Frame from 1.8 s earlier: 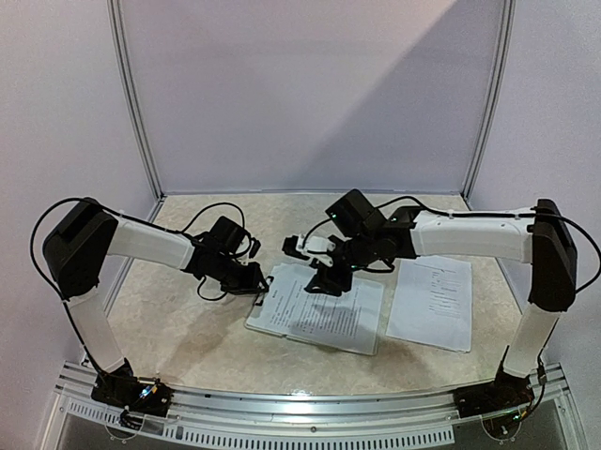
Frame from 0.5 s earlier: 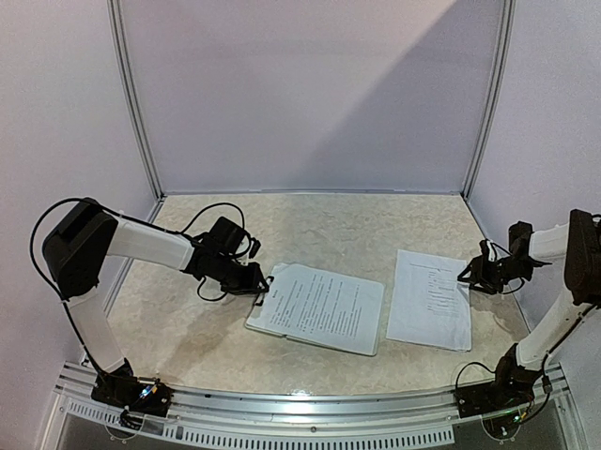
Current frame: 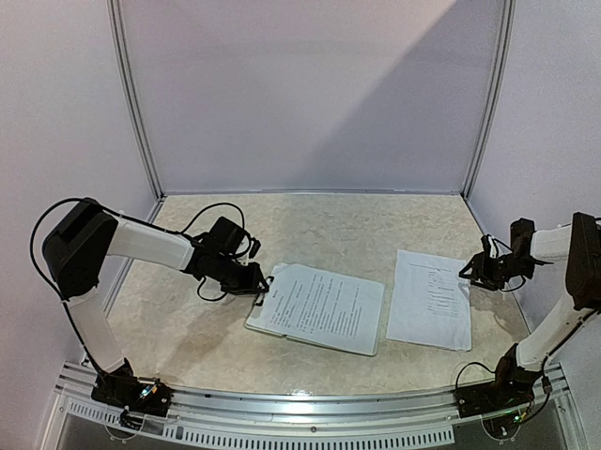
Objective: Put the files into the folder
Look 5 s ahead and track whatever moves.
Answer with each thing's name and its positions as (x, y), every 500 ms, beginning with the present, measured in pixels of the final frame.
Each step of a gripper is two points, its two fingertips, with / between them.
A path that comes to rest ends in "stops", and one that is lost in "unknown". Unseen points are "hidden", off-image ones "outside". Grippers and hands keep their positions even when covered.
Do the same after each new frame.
white sheet with sparse text: (430, 298) (429, 298) (426, 299) (424, 300) (419, 301) (416, 302) (412, 303) (406, 305) (405, 305) (423, 263) (396, 250)
robot's right gripper: (461, 274)/(471, 281) (458, 276)/(469, 284) (454, 274)/(463, 282) (452, 274)/(460, 283) (448, 277)/(454, 286) (443, 274)/(448, 282) (443, 282)/(449, 290) (436, 281)/(438, 289) (436, 294)/(439, 297) (455, 247)/(455, 247) (419, 248)/(419, 247)

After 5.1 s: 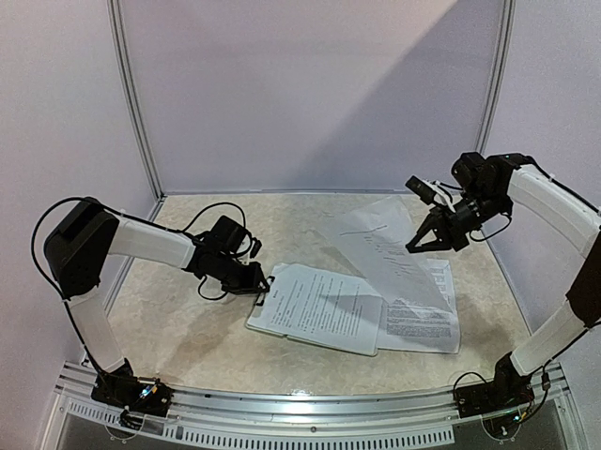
white sheet with sparse text: (383, 251) (362, 288) (353, 294) (351, 317) (347, 314) (346, 327) (348, 323) (336, 314) (324, 311) stops
robot's right gripper: (409, 249)/(409, 249) (391, 278)/(391, 277) (381, 284)/(380, 284) (387, 313)/(386, 312) (368, 294)/(368, 294) (352, 293)/(352, 292) (349, 294)/(349, 293) (334, 281)/(334, 280) (325, 280)/(325, 279) (322, 284)/(323, 282) (318, 280)/(319, 277)

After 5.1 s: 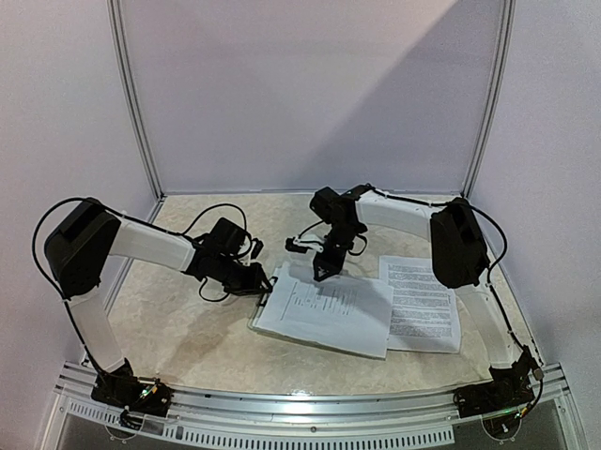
robot's right gripper: (318, 280)/(319, 277) (311, 283)/(314, 275) (305, 268)/(313, 251) (324, 322)/(325, 306) (299, 321)/(302, 308) (289, 316)/(293, 304) (287, 319)/(292, 309) (288, 317)/(292, 305) (287, 317)/(291, 306) (286, 310)/(290, 297) (309, 314)/(313, 292)

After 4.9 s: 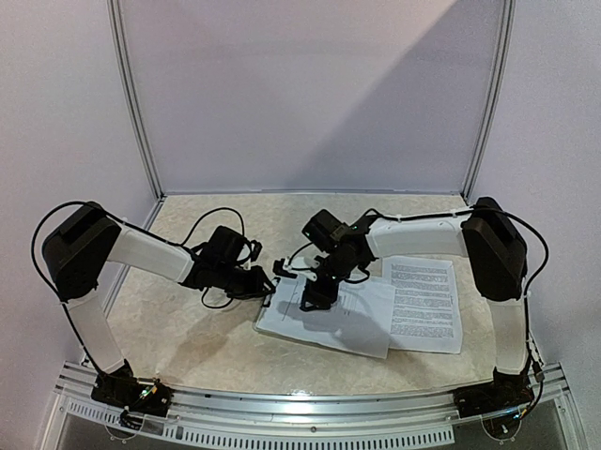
robot's right gripper: (303, 310)/(308, 289) (308, 313)/(311, 289) (307, 322)/(306, 300) (299, 319)/(299, 297) (293, 315)/(293, 294) (289, 312)/(290, 292) (285, 307)/(287, 286) (343, 311)/(345, 289) (404, 304)/(406, 299) (396, 312)/(397, 305) (382, 309)/(384, 301)

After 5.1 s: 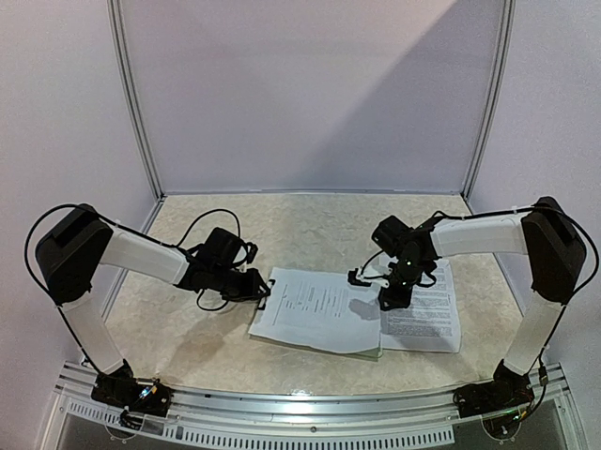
white sheet with dense text: (417, 302) (417, 302) (417, 302) (405, 304) (396, 306) (391, 306) (389, 306) (387, 306) (387, 306) (386, 307) (384, 309)
robot's right gripper: (383, 309)/(385, 300) (410, 290)/(421, 274) (445, 290)/(463, 289) (433, 291)/(446, 297) (428, 284)/(435, 294) (427, 292)/(434, 302) (424, 291)/(430, 300) (426, 269)/(435, 276) (418, 250)/(424, 257) (412, 260)/(416, 264) (414, 268)/(414, 269)

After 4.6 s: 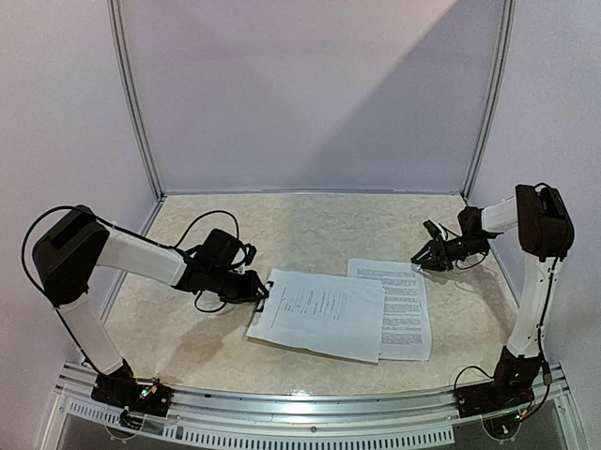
white sheet with dense text: (385, 307) (383, 310) (410, 260) (421, 243) (408, 254) (392, 282) (376, 308) (360, 310) (345, 311) (334, 310) (332, 311)
robot's right gripper: (412, 261)/(415, 265) (416, 267)/(416, 267) (434, 203)/(435, 203) (449, 184)/(449, 184) (440, 189)/(440, 188) (430, 220)/(430, 220) (397, 249)/(397, 248) (351, 260)/(351, 259) (302, 276)/(302, 275) (289, 270)/(291, 264) (301, 272)/(308, 254)

